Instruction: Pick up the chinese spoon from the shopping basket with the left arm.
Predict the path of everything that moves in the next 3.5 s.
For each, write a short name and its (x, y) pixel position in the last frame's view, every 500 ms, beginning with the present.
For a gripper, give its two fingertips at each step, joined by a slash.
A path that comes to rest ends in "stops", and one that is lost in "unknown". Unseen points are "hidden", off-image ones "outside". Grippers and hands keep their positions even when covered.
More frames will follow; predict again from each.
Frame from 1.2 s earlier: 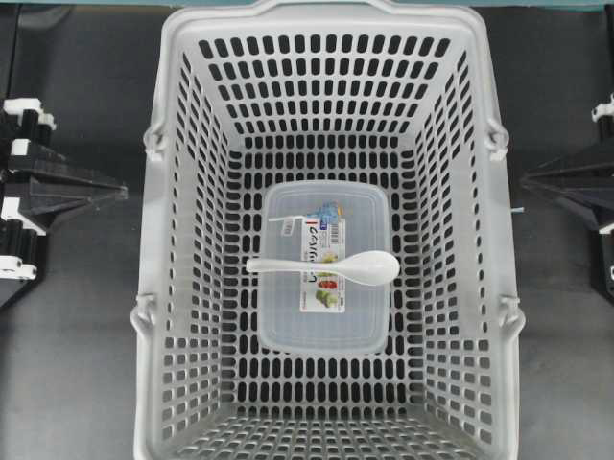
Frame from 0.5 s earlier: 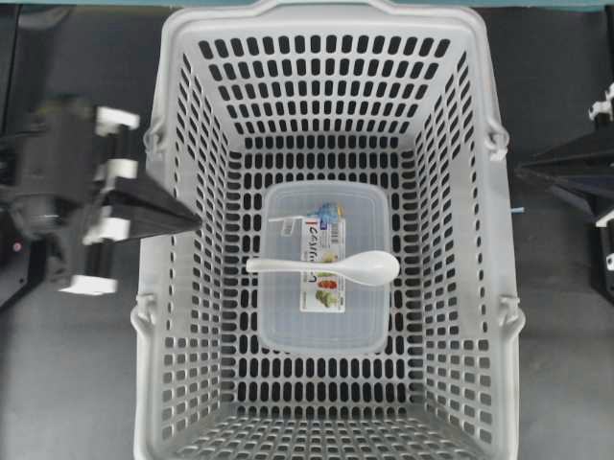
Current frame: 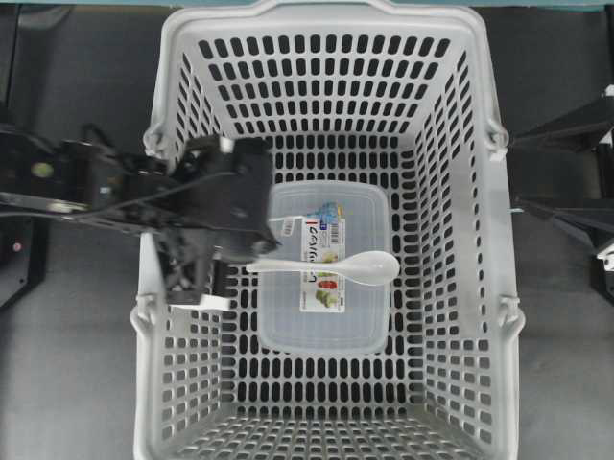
white chinese spoon: (332, 267) (332, 267) (332, 267) (333, 263) (334, 257) (335, 250) (337, 244) (338, 239)
robot's left gripper: (273, 242)/(272, 248) (304, 228)/(294, 298) (328, 243)/(319, 305) (319, 268)/(317, 283) (332, 240)/(330, 257) (335, 227)/(336, 246) stops

